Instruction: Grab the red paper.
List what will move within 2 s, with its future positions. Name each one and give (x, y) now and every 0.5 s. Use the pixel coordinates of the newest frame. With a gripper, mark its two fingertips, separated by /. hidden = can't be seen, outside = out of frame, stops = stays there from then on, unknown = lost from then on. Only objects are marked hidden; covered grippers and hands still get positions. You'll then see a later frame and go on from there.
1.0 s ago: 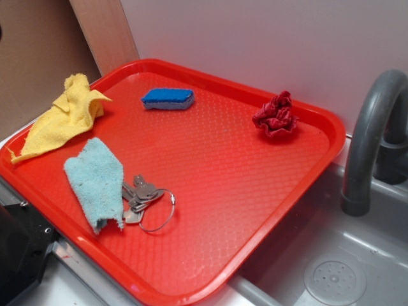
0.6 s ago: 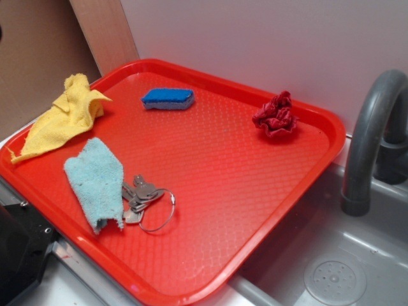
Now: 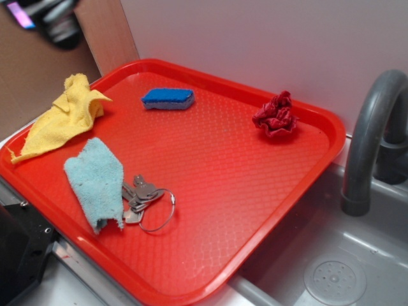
black robot gripper: (27, 29)/(61, 47) (137, 20)/(169, 22) (207, 55)/(237, 61) (232, 86)/(265, 98) (258, 117)/(292, 134)

